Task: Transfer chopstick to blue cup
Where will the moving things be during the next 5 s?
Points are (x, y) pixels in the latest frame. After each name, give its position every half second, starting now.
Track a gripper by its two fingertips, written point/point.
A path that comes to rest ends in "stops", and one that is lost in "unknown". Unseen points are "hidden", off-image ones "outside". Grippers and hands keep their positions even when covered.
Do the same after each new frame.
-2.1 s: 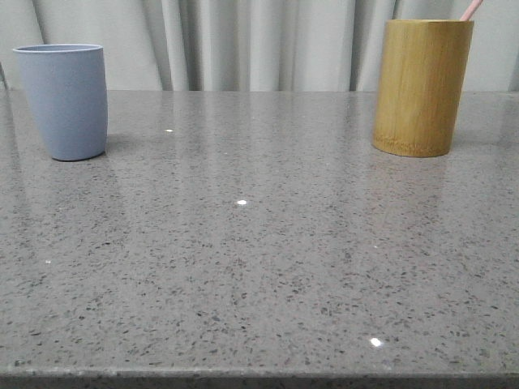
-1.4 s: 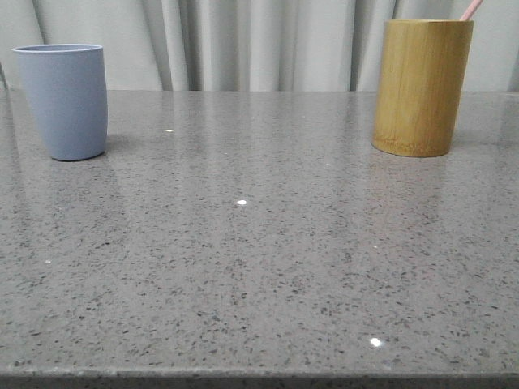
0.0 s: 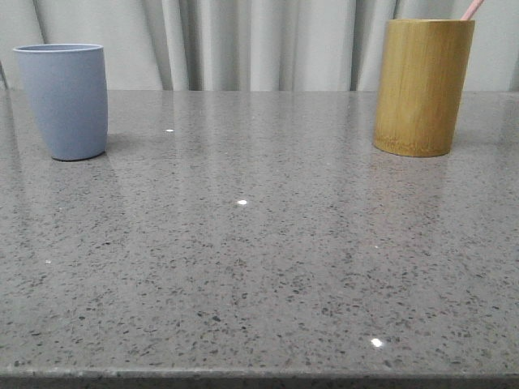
blue cup: (66, 101) (66, 101) (66, 101) (66, 101) (66, 101) (70, 97) (80, 85) (187, 54) (253, 81) (261, 98) (263, 99)
black gripper: outside outside outside outside (0, 34)/(26, 29) (9, 64)/(59, 61) (31, 63)/(47, 58) (141, 24)/(154, 19) (215, 49)/(230, 47) (218, 56)/(249, 54) (208, 40)/(263, 39)

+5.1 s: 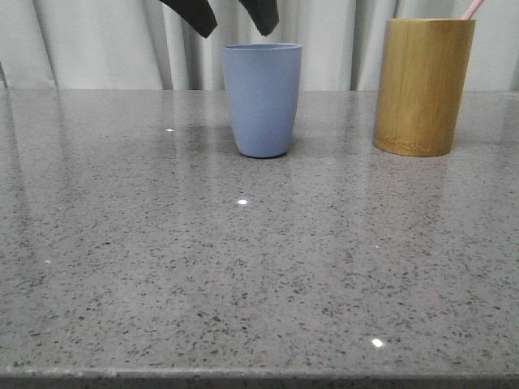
pink chopstick: (450, 45) (450, 45) (450, 45) (450, 45) (450, 45) (450, 45) (450, 45) (443, 31) (431, 8) hidden hidden

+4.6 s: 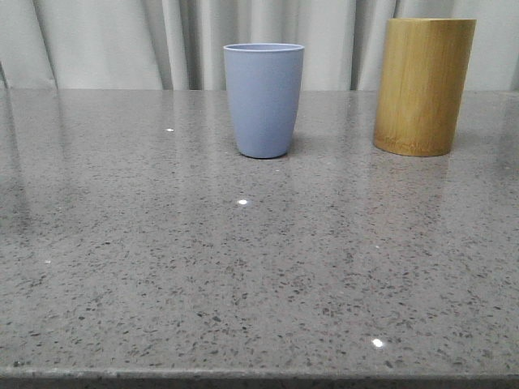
pink chopstick: hidden hidden (296, 28) (296, 45) stops

